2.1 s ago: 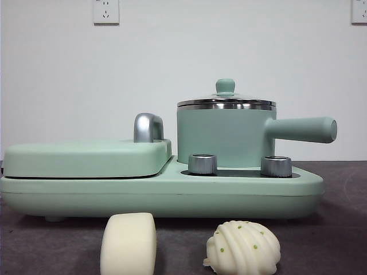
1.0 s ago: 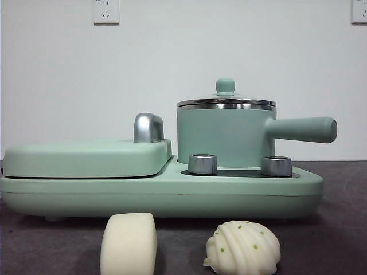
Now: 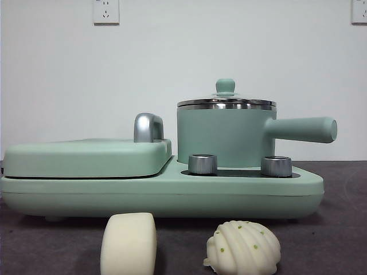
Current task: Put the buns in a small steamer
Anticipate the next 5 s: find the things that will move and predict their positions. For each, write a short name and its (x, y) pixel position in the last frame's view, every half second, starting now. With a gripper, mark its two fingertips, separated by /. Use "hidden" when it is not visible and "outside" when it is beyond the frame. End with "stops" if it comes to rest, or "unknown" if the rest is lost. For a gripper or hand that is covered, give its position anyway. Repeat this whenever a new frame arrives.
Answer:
glass pot lid with green knob: (226, 97) (226, 97) (226, 97) (226, 97) (226, 97) (226, 97) (226, 97) (226, 97) (226, 90) (206, 66) (148, 58)
left gripper: outside (74, 7)/(92, 0) (82, 21)/(106, 0) (115, 48)/(147, 7) (151, 70)/(186, 41) (188, 82)/(226, 60) (211, 90)/(245, 77) (216, 94)/(238, 89) (218, 85)/(236, 81) (198, 59)/(215, 54) (142, 49)/(156, 47)

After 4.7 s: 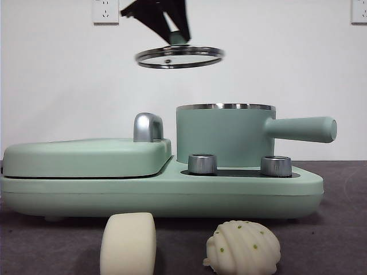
glass pot lid with green knob: (179, 54) (120, 61) (102, 64) (98, 63) (94, 63) stops
plain white steamed bun: (128, 246) (128, 246) (129, 244) (146, 186) (174, 126) (216, 92) hidden hidden hidden hidden hidden
left gripper: (173, 45)/(188, 41) (115, 53)/(129, 52) (97, 56)/(112, 54) (93, 55)/(108, 54) (90, 55)/(104, 53) stops
right gripper: outside (198, 3)/(250, 47) (87, 158)/(175, 176) (119, 147)/(174, 153) (160, 122)/(188, 121) (206, 90)/(225, 93) (203, 112)/(222, 117) (189, 98)/(220, 109) (202, 29)/(243, 44) (233, 63)/(290, 87) (213, 213)/(283, 206)

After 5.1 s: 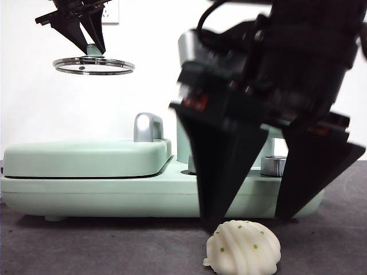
glass pot lid with green knob: (93, 63) (93, 63) (93, 63) (93, 63) (93, 63) (93, 63) (99, 62) (144, 57) (216, 39) (220, 65) (225, 89)
twisted bun with green specks: (243, 249) (240, 246) (235, 100) (245, 84) hidden hidden hidden hidden hidden hidden hidden
left gripper: (89, 56)/(104, 54) (89, 56)/(104, 54) (89, 56)/(104, 54) (89, 56)/(104, 54) (89, 56)/(104, 54) (89, 56)/(104, 54) (93, 54)/(108, 53) (137, 47)/(153, 45) (202, 27)/(225, 23) (210, 52)/(231, 50) (217, 82)/(235, 80)
right gripper: (210, 232)/(280, 221) (230, 255)/(265, 240) (224, 96)/(255, 94) (238, 91)/(259, 89) (235, 113)/(256, 112) (225, 84)/(256, 87) (228, 17)/(276, 28) outside outside outside outside

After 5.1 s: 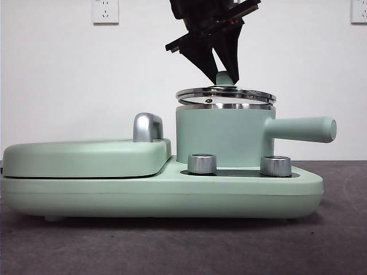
left gripper: (218, 85)/(236, 83) (216, 86)/(234, 84) (218, 93)/(236, 90) (190, 56)/(240, 29) outside outside outside outside outside outside outside

